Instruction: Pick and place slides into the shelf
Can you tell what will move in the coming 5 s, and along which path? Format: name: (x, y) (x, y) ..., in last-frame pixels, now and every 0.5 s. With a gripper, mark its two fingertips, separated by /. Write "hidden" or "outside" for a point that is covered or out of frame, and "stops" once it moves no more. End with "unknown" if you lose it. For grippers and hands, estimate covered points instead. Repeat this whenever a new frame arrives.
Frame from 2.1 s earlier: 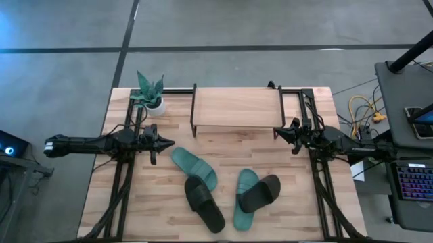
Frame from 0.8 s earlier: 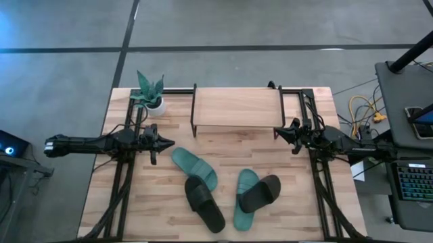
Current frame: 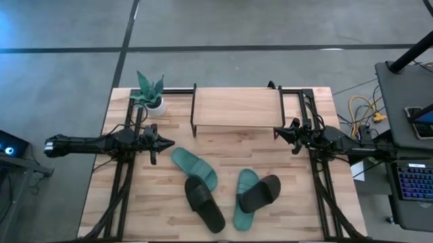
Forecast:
black slide sandal: (260, 194) (260, 194) (260, 194) (260, 194) (260, 194) (260, 194) (260, 194) (260, 194) (260, 194) (259, 192) (254, 183)
robot's right gripper: (275, 130)/(275, 130) (275, 130)/(275, 130) (275, 128)/(275, 128) (277, 123)/(277, 123) (283, 122)/(283, 122) (270, 131)/(270, 131) (274, 155)/(279, 153) (271, 188)/(279, 183) (266, 193)/(274, 188) (270, 188)/(276, 184) (259, 172)/(259, 172)

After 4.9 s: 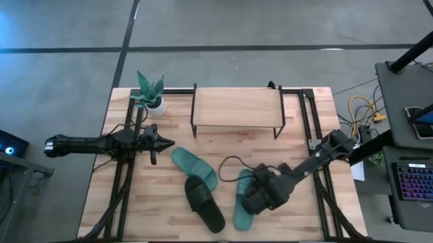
black slide sandal: (258, 190) (239, 154) (252, 109) (252, 100) (253, 103) stops
robot's left gripper: (175, 143)/(175, 143) (175, 143)/(175, 143) (175, 143)/(175, 143) (175, 143)/(175, 143) (175, 139)/(175, 139) (174, 137)/(174, 137) (173, 135)/(173, 135) (175, 136)/(175, 136) (167, 138)/(167, 138) (180, 165)/(180, 165) (187, 185)/(187, 185)
robot's right gripper: (266, 178)/(266, 178) (243, 138)/(243, 137) (252, 95)/(252, 95) (253, 86)/(253, 86) (253, 91)/(253, 91) (252, 96)/(253, 94) (253, 101)/(256, 94) (247, 110)/(249, 101) (240, 119)/(244, 111) (240, 133)/(244, 125) (245, 151)/(250, 142)

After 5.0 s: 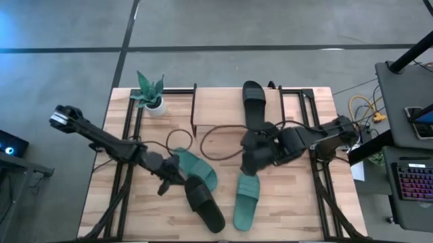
black slide sandal: (204, 204) (204, 204) (204, 204) (204, 204) (205, 204) (208, 210) (208, 210) (212, 164) (213, 127) (219, 106) (224, 99)
robot's left gripper: (187, 185)/(187, 185) (195, 191)/(195, 191) (201, 193)/(200, 196) (195, 188)/(195, 192) (195, 194)/(194, 197) (200, 200)/(199, 202) (198, 201)/(198, 201) (194, 159)/(194, 159) (204, 117)/(204, 117) (215, 95)/(215, 95) (216, 90)/(216, 90)
robot's right gripper: (245, 151)/(250, 142) (252, 160)/(257, 151) (255, 164)/(259, 155) (255, 163)/(259, 154) (254, 162)/(259, 153) (254, 161)/(259, 152) (254, 161)/(259, 152) (253, 149)/(259, 141) (257, 123)/(265, 117) (257, 116)/(265, 112) (257, 110)/(266, 106)

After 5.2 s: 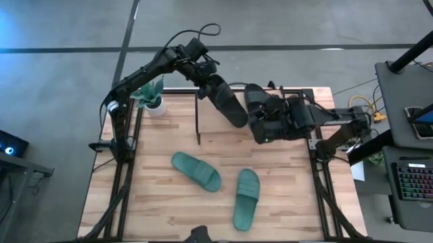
robot's left gripper: (216, 89)/(216, 90) (213, 81)/(215, 87) (202, 86)/(204, 91) (195, 95)/(198, 100) (195, 92)/(198, 98) (199, 88)/(202, 93) (198, 87)/(201, 92) (202, 87)/(205, 92) (198, 82)/(201, 87) (198, 78)/(201, 82) (201, 81)/(204, 84)
robot's right gripper: (259, 107)/(268, 103) (267, 93)/(276, 89) (247, 100)/(255, 95) (245, 114)/(248, 111) (244, 116)/(244, 115) (242, 119)/(242, 119) (248, 106)/(248, 106) (251, 101)/(251, 101) stops

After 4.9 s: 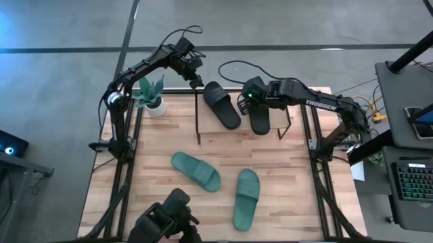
robot's left gripper: (200, 81)/(203, 85) (204, 81)/(206, 84) (214, 80)/(216, 84) (211, 78)/(213, 82) (206, 92)/(208, 96) (208, 97)/(210, 102) (211, 100)/(213, 105) (214, 98)/(216, 102) (211, 104)/(213, 109) (211, 106)/(213, 111) (230, 109)/(232, 114)
robot's right gripper: (251, 98)/(251, 98) (250, 99)/(250, 99) (250, 98)/(250, 98) (259, 95)/(259, 95) (279, 89)/(279, 89) (274, 93)/(274, 93) (268, 97)/(268, 97) (264, 100)/(264, 100) (261, 101)/(261, 101) (276, 106)/(276, 106) (277, 119)/(277, 119)

